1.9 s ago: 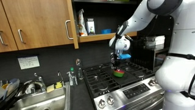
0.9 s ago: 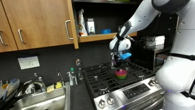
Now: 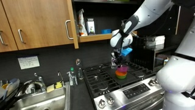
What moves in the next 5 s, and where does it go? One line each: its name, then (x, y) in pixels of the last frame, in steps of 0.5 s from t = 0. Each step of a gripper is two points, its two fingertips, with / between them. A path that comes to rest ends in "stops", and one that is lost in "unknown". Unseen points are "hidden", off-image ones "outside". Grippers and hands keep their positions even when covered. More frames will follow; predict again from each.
pink plastic bowl: (122, 69) (125, 62) (125, 55) (124, 51) (122, 47) (120, 41) (117, 34) (114, 27) (107, 22) (105, 19) (106, 20)
gripper: (119, 68)/(119, 68) (123, 61)/(123, 61) (123, 55)/(123, 55) (119, 46)/(119, 46) (119, 44)/(118, 45) (119, 44)/(118, 45) (118, 35)/(118, 35) (113, 26)/(113, 26) (107, 21)/(106, 22) (105, 18)/(104, 19) (105, 18)/(105, 19)

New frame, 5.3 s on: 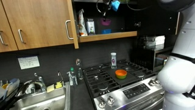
pink plastic bowl: (106, 22) (106, 23) (106, 24) (106, 25) (106, 26) (106, 27) (106, 27) (106, 29) (106, 31) stops
gripper: (105, 21)/(105, 21) (105, 22)/(105, 23) (105, 23)/(105, 23) (105, 24)/(104, 24) (104, 25)/(104, 25) (104, 25)/(104, 25) (104, 26)/(104, 26) (105, 26)/(105, 26) (105, 25)/(104, 26) (106, 21)/(103, 24) (109, 20)/(106, 24)

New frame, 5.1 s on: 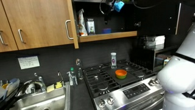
gripper: (110, 20)/(106, 24) (114, 30)/(110, 34) (117, 40)/(113, 44) (118, 47)/(115, 51) (119, 49)/(116, 54) (120, 51)/(117, 56) (121, 57)/(118, 62) (121, 62)/(117, 66) (120, 66)/(115, 69) (119, 68)/(114, 71) (119, 70)/(114, 73)

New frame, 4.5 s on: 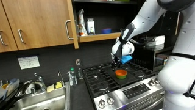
gripper: (119, 68)/(114, 71) (119, 70)/(114, 73) (119, 71)/(114, 74) (118, 73)/(116, 74) (117, 74)/(117, 74) stops

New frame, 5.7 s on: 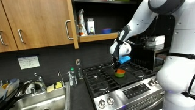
orange plastic bowl: (120, 72) (120, 68) (121, 68) (122, 65) (121, 57) (121, 50) (120, 42) (120, 37) (117, 33) (113, 28) (110, 22)
gripper: (116, 72)/(116, 72) (117, 68)/(116, 68) (118, 68)/(117, 69) (119, 65)/(119, 66) (118, 58)/(118, 58) (117, 48)/(117, 48) (119, 35)/(119, 35) (119, 36)/(118, 36) (115, 33)/(115, 33) (111, 27)/(111, 27) (108, 22)/(108, 22)

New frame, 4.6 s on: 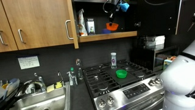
orange plastic bowl: (112, 27) (109, 21) (107, 21) (107, 24) (108, 25) (107, 24) (106, 25) (106, 26) (106, 30) stops
gripper: (111, 26)/(111, 26) (108, 21)/(108, 21) (105, 19)/(105, 20) (105, 23)/(105, 23) (106, 24)/(106, 24) (105, 24)/(105, 24) (104, 23)/(104, 23) (104, 25)/(103, 25) (105, 24)/(104, 25) (106, 20)/(103, 22) (107, 17)/(104, 20)

